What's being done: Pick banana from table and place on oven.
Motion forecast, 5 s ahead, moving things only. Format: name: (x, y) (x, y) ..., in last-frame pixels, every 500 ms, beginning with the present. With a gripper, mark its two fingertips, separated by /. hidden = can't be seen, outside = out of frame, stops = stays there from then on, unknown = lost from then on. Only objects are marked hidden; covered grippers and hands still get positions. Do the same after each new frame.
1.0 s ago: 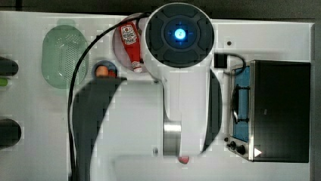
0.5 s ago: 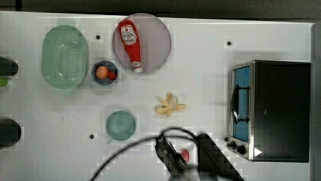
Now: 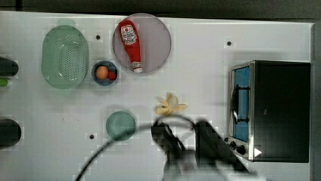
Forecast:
peeled yellow banana: (170, 105) hidden (170, 105) (170, 108) (170, 110) (168, 106) (166, 102) (179, 101) (214, 108) (250, 115) hidden
gripper: (190, 162)/(164, 130) (172, 127)/(154, 106) (176, 114)/(161, 95) (179, 115)/(167, 97) (170, 119)/(162, 108) (169, 109)/(165, 104) (167, 103)/(162, 97) (174, 113)/(167, 103) (193, 114)/(186, 103) (263, 118)/(257, 109) (297, 126)/(289, 118)

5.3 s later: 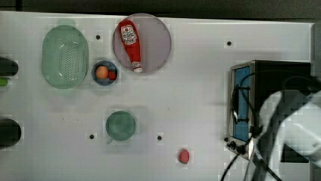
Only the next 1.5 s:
gripper: (296, 122)/(285, 115) (296, 121)/(272, 106) (304, 109)/(275, 93) (239, 87)/(209, 69)

